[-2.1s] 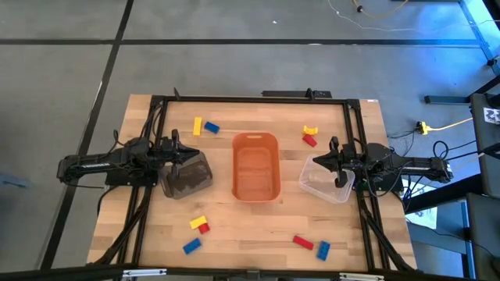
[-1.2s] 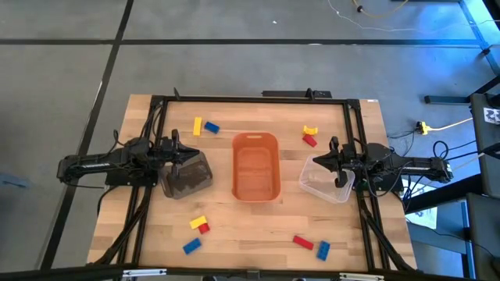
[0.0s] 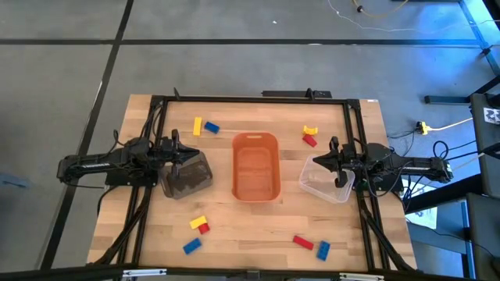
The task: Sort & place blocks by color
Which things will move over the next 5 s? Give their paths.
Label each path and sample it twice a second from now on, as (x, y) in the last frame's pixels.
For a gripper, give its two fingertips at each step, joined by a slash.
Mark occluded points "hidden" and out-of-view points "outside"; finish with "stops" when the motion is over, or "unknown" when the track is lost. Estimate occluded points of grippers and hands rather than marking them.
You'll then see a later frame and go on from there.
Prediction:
long yellow block: (198, 126) (198, 126) (198, 126) (198, 126) hidden hidden hidden hidden hidden hidden (217, 113)
robot's left gripper: (199, 152)/(199, 153) (199, 152)/(199, 153) (197, 141)/(197, 142) (198, 124)/(203, 134) (189, 117)/(200, 121) (193, 122)/(203, 125) (193, 126)/(203, 128) (194, 127)/(198, 129) (196, 114)/(200, 116) (214, 113)/(218, 116) (216, 113)/(219, 117)

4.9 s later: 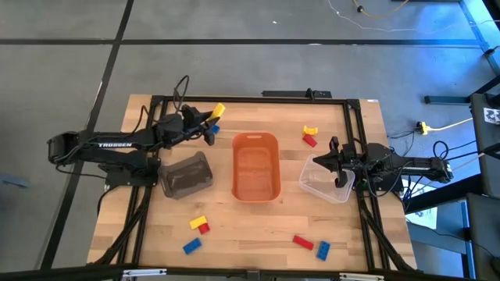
long yellow block: (216, 112) (219, 120) (216, 137) (217, 142) (217, 146) (217, 151) (205, 162) (193, 174) (192, 178) stops
robot's left gripper: (216, 113)/(219, 117) (218, 120)/(221, 124) (217, 138)/(218, 144) (212, 137)/(214, 144) (216, 147)/(216, 154) (219, 149)/(219, 155) (208, 158)/(209, 164) (187, 175)/(189, 180) (186, 168)/(191, 180) (190, 172)/(193, 184) (188, 181)/(191, 193)
robot's right gripper: (313, 160)/(313, 160) (313, 160)/(313, 160) (313, 160)/(313, 160) (313, 160)/(313, 160) (315, 158)/(315, 158) (325, 142)/(325, 140) (323, 143)/(323, 137) stops

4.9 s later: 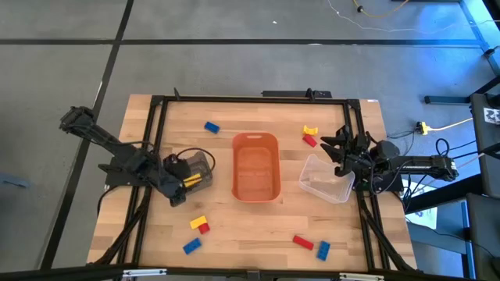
curved yellow block: (198, 222) (198, 222) (198, 222) hidden hidden (198, 222) (199, 215) (201, 200) (197, 167) (188, 162) hidden
robot's left gripper: (189, 178)/(192, 190) (185, 201)/(187, 215) (189, 214)/(191, 228) (196, 216)/(199, 230) (192, 216)/(196, 229) (193, 214)/(196, 227) (192, 213)/(193, 219) (193, 201)/(194, 207) (197, 161)/(199, 167) (183, 160)/(186, 165) (177, 168)/(179, 172)

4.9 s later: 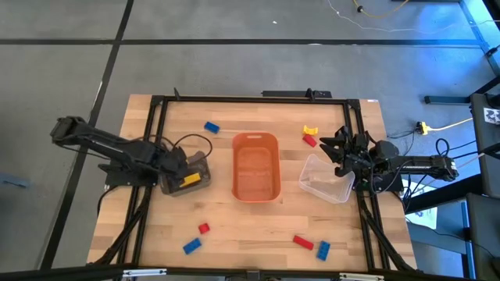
robot's left gripper: (176, 166)/(178, 170) (178, 168)/(181, 174) (178, 173)/(182, 182) (201, 166)/(203, 176) (223, 150)/(223, 162) stops
robot's right gripper: (320, 145)/(320, 139) (320, 145)/(320, 139) (319, 146)/(319, 140) (318, 146)/(319, 140) (318, 146)/(319, 140) (318, 146)/(318, 140) (317, 137)/(318, 134) (318, 135)/(322, 133) (316, 133)/(322, 132) (313, 131)/(319, 131) (312, 131)/(317, 131)

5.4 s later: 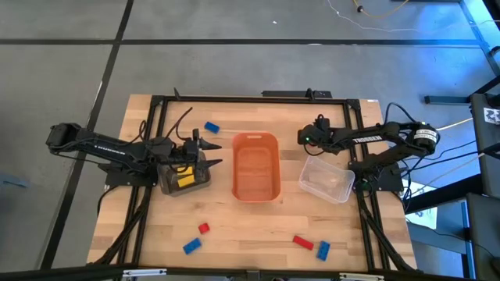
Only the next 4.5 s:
yellow arch block: hidden hidden hidden hidden (268, 144) (257, 147) (246, 150) (239, 151) (235, 148) (223, 144)
robot's left gripper: (222, 148)/(223, 160) (222, 148)/(223, 160) (222, 148)/(223, 160) (223, 150)/(223, 162) (227, 148)/(230, 162) (240, 149)/(243, 164) (238, 145)/(243, 159) (237, 142)/(244, 156) (237, 146)/(241, 152) (217, 141)/(220, 147)
robot's right gripper: (312, 132)/(317, 132) (314, 130)/(317, 130) (314, 127)/(315, 127) (291, 130)/(292, 129) (271, 142)/(272, 141) (250, 146)/(251, 145) (246, 148)/(246, 147) (244, 148)/(244, 148) (244, 148)/(245, 147) (260, 147)/(267, 137)

